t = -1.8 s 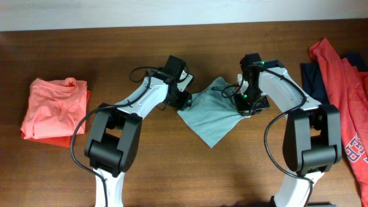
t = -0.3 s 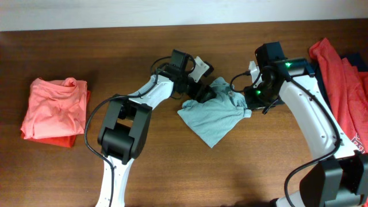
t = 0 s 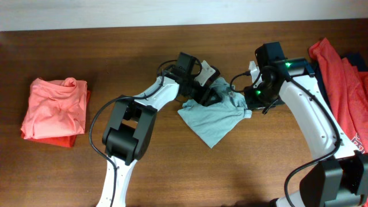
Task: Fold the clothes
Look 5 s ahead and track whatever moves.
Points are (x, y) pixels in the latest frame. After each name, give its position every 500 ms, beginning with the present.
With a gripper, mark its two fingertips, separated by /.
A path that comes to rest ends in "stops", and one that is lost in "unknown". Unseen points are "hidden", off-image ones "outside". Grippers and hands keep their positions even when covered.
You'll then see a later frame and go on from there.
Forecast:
teal folded shirt: (214, 112) (217, 117) (182, 101) (131, 99) (88, 100) (65, 101) (55, 105) (54, 108) stops
robot's left gripper: (211, 91)/(221, 99) (218, 101)/(219, 101) (177, 86)/(178, 86) (115, 78)/(116, 79) (81, 83)/(83, 83) (50, 87)/(51, 86) (29, 95)/(32, 95) (11, 102)/(42, 92) (28, 96)/(55, 85) (37, 82)/(40, 81) (37, 86)/(56, 78)

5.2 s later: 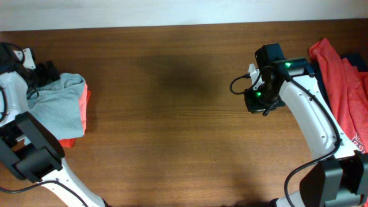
robot's left gripper: (35, 84)/(59, 73) (25, 48)/(55, 40) (93, 53)/(122, 56) (89, 65)/(120, 68) (89, 107)/(123, 113) (92, 127)/(125, 133) stops
robot's right gripper: (251, 108)/(256, 108) (249, 100)/(254, 99) (236, 71)/(264, 68) (249, 83)/(281, 79) (262, 125)/(296, 120) (263, 126)/(297, 121) (271, 138)/(306, 133) (264, 137)/(297, 132) (254, 126)/(283, 120) (251, 128)/(279, 122) (251, 128)/(279, 122)

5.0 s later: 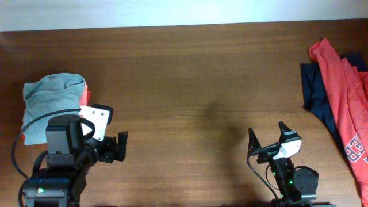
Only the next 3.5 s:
robot's left gripper: (92, 127)/(125, 133) (89, 134)/(123, 140) (94, 131)/(127, 136) (100, 130)/(131, 133) stops

